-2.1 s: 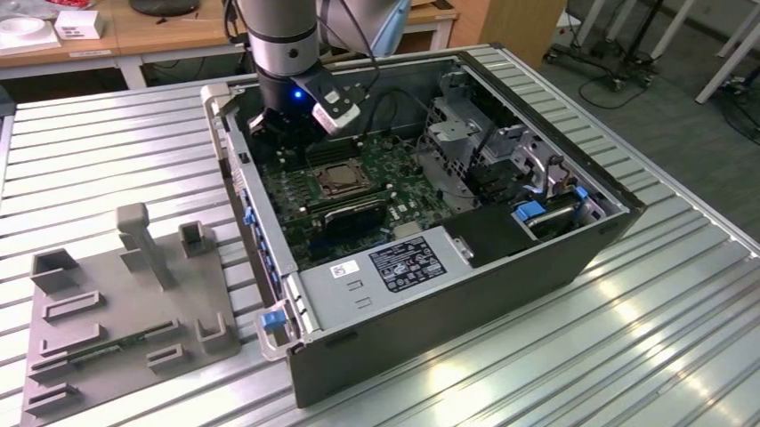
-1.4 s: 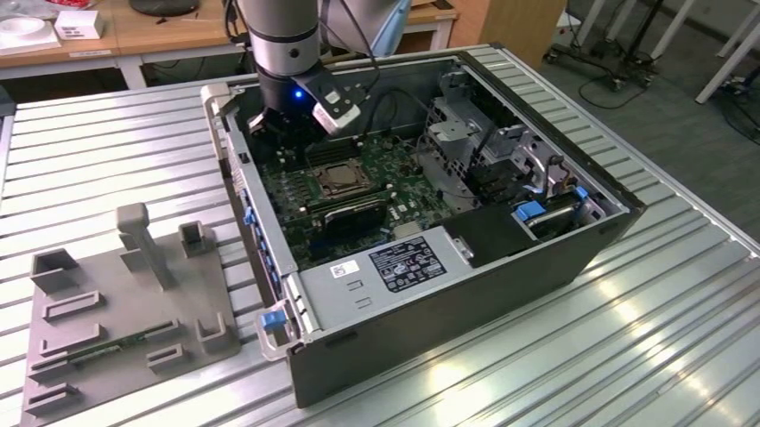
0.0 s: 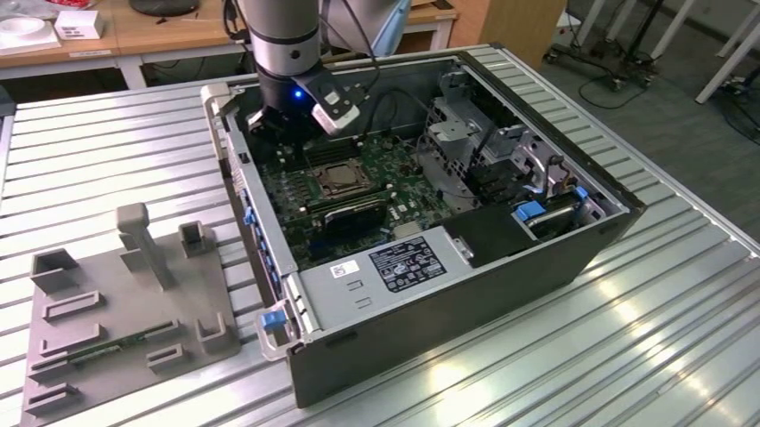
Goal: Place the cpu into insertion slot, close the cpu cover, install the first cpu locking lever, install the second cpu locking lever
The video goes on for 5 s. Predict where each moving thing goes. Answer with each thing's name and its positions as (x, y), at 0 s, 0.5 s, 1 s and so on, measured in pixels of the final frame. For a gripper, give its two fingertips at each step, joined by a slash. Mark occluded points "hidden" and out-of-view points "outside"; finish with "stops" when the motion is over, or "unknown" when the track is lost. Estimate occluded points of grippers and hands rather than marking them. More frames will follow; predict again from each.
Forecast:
gripper: (300, 158)/(299, 158) (299, 157)/(299, 157) (297, 157)/(296, 157) (296, 155)/(296, 155) (296, 154)/(296, 155) (297, 153)/(296, 153) (296, 150)/(296, 150) (296, 150)/(295, 150) (295, 148)/(295, 148) stops

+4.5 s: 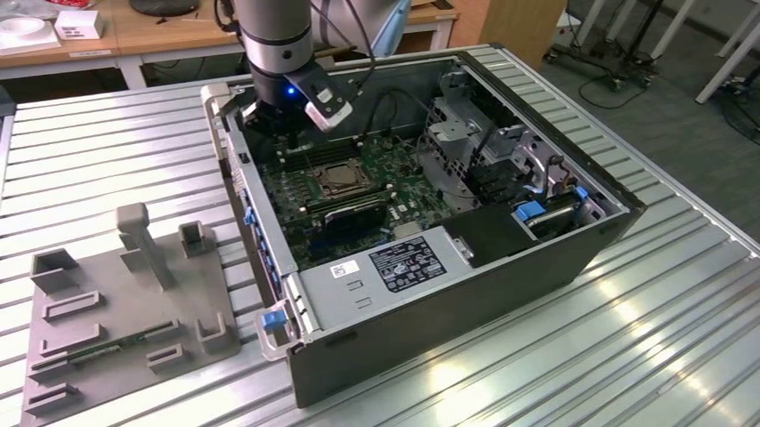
metal cpu locking lever: (304, 154) (305, 154) (305, 153) (306, 152) (309, 151) (313, 151) (324, 153) stops
gripper: (295, 146)/(294, 146) (294, 144)/(294, 144) (294, 143)/(294, 143) (297, 142)/(297, 142) (302, 141)/(301, 141) (307, 140)/(306, 140) (309, 139)/(309, 139) (309, 139)/(309, 139) (312, 139)/(312, 139) (315, 140)/(315, 140) (318, 142)/(318, 142)

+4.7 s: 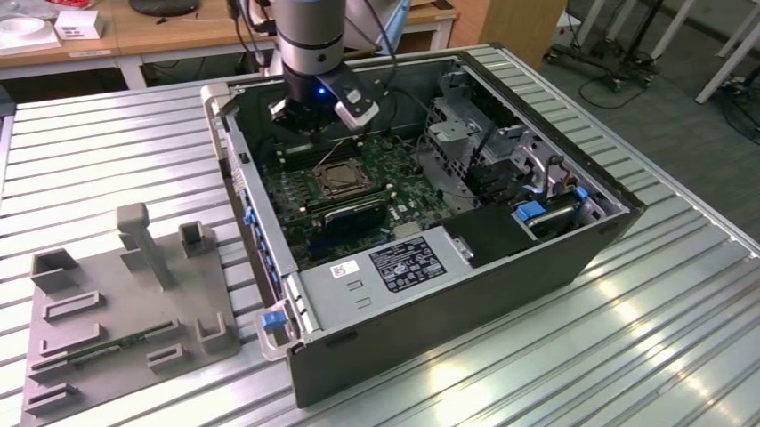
gripper: (317, 141)/(316, 141) (320, 143)/(320, 143) (324, 145)/(324, 145) (325, 146)/(325, 146) stops

